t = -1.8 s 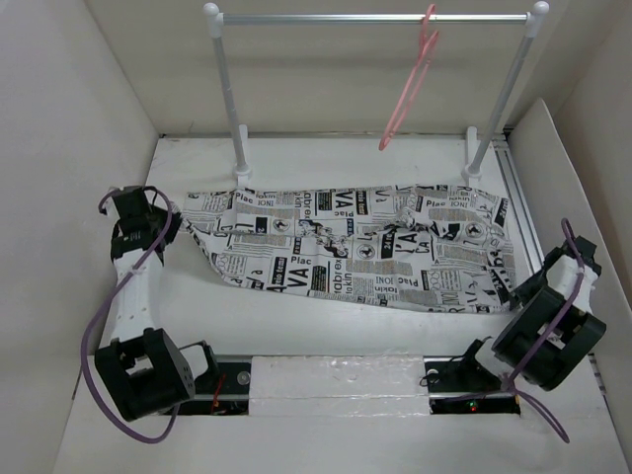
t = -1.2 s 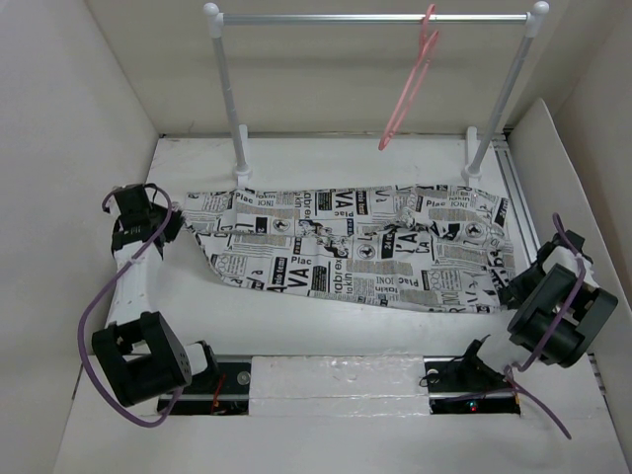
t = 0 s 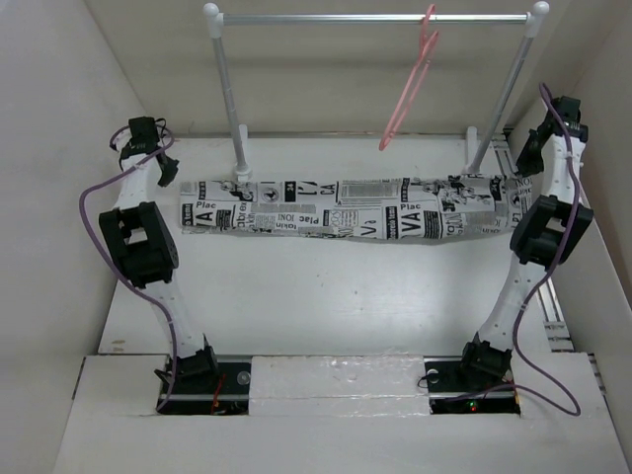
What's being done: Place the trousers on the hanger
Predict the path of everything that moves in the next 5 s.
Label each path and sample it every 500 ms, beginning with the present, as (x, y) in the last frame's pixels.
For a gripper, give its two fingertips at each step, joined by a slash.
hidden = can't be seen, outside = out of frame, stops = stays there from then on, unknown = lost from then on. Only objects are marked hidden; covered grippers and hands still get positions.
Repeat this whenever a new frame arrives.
newspaper-print trousers: (357, 208) (365, 208) (365, 208) (365, 209) (362, 213) (360, 215) (358, 216) (357, 240) (356, 260) (365, 265) (387, 257)
robot's left gripper: (169, 180)/(170, 178) (170, 180)/(179, 169) (203, 251)/(213, 237) (206, 230)/(212, 221) (195, 230)/(196, 228) (183, 238)/(185, 237) (182, 240)/(183, 239) (168, 258)/(170, 256) (157, 248)/(169, 235) (273, 251)/(275, 250) (338, 294)/(340, 294)
robot's right gripper: (525, 174)/(525, 174) (490, 166)/(516, 177) (436, 211)/(441, 212) (407, 241)/(418, 240) (424, 241)/(447, 244) (483, 224)/(497, 243) (494, 226)/(494, 226) (502, 274)/(503, 275) (503, 275)/(524, 301) (512, 280)/(512, 280) (543, 212)/(544, 213)

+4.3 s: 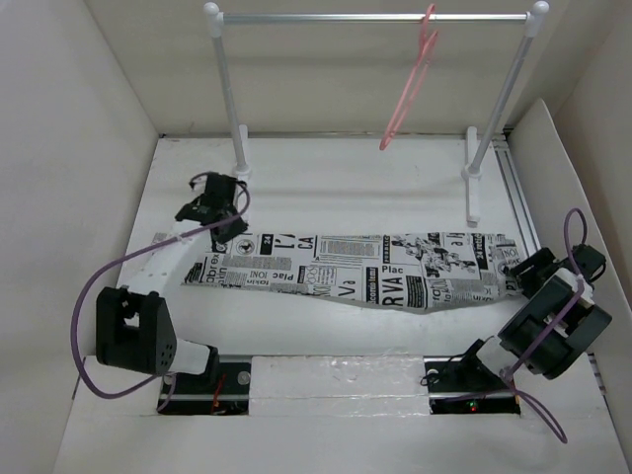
newspaper-print trousers: (355, 269) (378, 260) (391, 252) (372, 247) (332, 247) (305, 258) (291, 267) stops
pink plastic hanger: (411, 82) (411, 82) (411, 82) (410, 81) (409, 79) (412, 81) (411, 82) (410, 81) (411, 80) (412, 77) (407, 68)
robot's left gripper: (232, 233)/(238, 230) (318, 279)/(320, 279) (372, 289)/(374, 289) (375, 291)/(377, 291) (219, 192)/(222, 190) (189, 183)/(194, 178) (223, 203)/(225, 202) (306, 203)/(308, 202) (309, 235)/(315, 234) stops
robot's right gripper: (510, 273)/(522, 290) (524, 250)/(525, 251) (539, 187)/(541, 187) (445, 157)/(446, 157) (318, 172)/(320, 172) (220, 221)/(234, 213) (283, 222)/(283, 222) (412, 114)/(419, 112) (388, 106)/(406, 107) (369, 104)/(382, 105) (358, 119)/(360, 119)

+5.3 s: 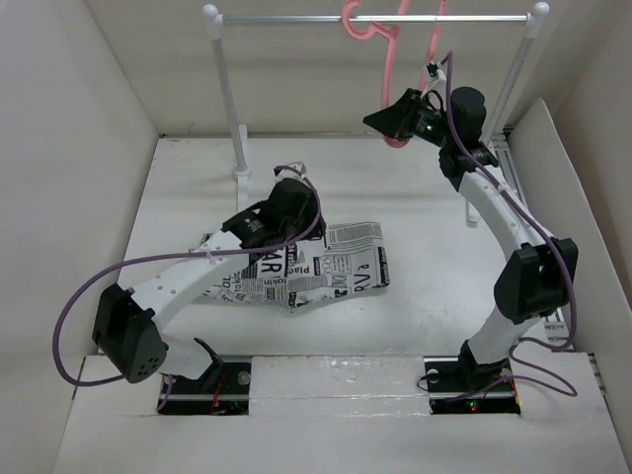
pink plastic hanger: (406, 54) (398, 81) (401, 113) (395, 157) (399, 184) (408, 210) (401, 243) (408, 240) (409, 239) (405, 245) (394, 257)
robot's left gripper: (309, 226)/(324, 224) (331, 164)/(353, 161) (353, 160)/(373, 156) (372, 181)/(388, 177) (385, 186)/(388, 185) (395, 205)/(398, 205) (392, 238)/(395, 237) (379, 248)/(408, 244) (370, 226)/(389, 219) (379, 225)/(382, 225) (370, 238)/(372, 237)
robot's right gripper: (364, 118)/(366, 118) (365, 155)/(367, 155) (374, 189)/(375, 188) (366, 231)/(367, 231) (373, 248)/(375, 248) (379, 272)/(380, 271) (390, 295)/(392, 295) (396, 288)/(398, 288) (397, 290)/(399, 290) (397, 298)/(407, 297) (403, 269)/(404, 269)

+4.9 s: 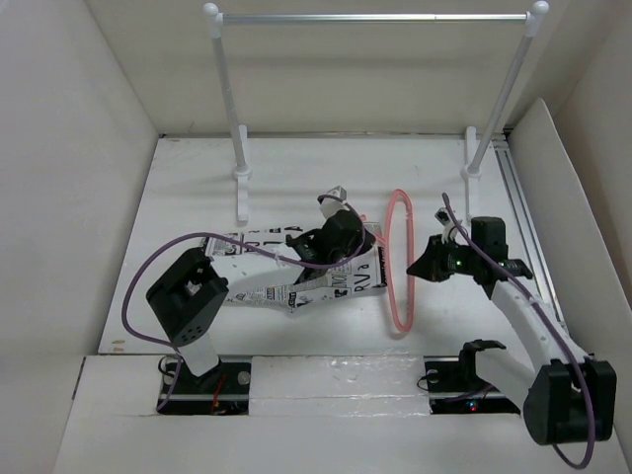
newspaper-print trousers: (291, 267) (293, 266) (302, 264) (326, 257) (335, 256) (343, 255) (341, 250) (342, 234) (364, 216) (355, 222) (360, 202)
pink plastic hanger: (395, 257) (387, 255) (381, 251) (364, 249) (345, 249) (329, 249) (333, 236) (345, 207) (363, 181) (361, 188) (364, 172)
robot's left gripper: (371, 238)/(373, 237) (359, 239)/(361, 239) (355, 239)/(357, 238) (323, 238)/(325, 237) (307, 238)/(310, 238) (308, 233)/(311, 232) (326, 216)/(328, 215) (338, 178)/(341, 178) (351, 162)/(354, 162) (351, 162)/(354, 162) (347, 157)/(350, 156)
robot's right gripper: (406, 268)/(406, 268) (382, 260)/(390, 259) (376, 260)/(376, 260) (421, 228)/(421, 228) (427, 240)/(427, 240) (426, 239)/(426, 239) (424, 243)/(424, 243) (393, 211)/(412, 195) (336, 231)/(351, 211) (338, 237)/(354, 221) (330, 238)/(332, 237)

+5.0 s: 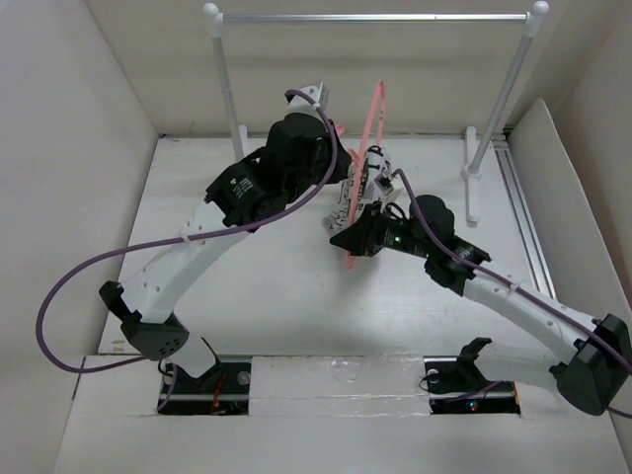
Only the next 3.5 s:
newspaper-print trousers: (360, 199) (375, 196) (439, 134) (450, 128) (462, 133) (458, 133) (457, 147) (457, 138)
pink plastic hanger: (364, 170) (381, 152) (448, 82) (470, 72) (479, 77) (477, 84) (483, 91) (485, 83)
robot's left gripper: (347, 157)/(350, 156) (334, 122)/(377, 117) (288, 175)/(329, 171) (290, 213)/(329, 209) (291, 215)/(330, 210) (290, 215)/(328, 209) (298, 207)/(338, 202) (297, 209)/(337, 204)
robot's right gripper: (330, 238)/(332, 237) (342, 205)/(344, 205) (393, 118)/(395, 119) (417, 98)/(418, 100) (430, 100)/(431, 102) (443, 93)/(452, 103) (469, 146)/(498, 152) (439, 224)/(468, 224)

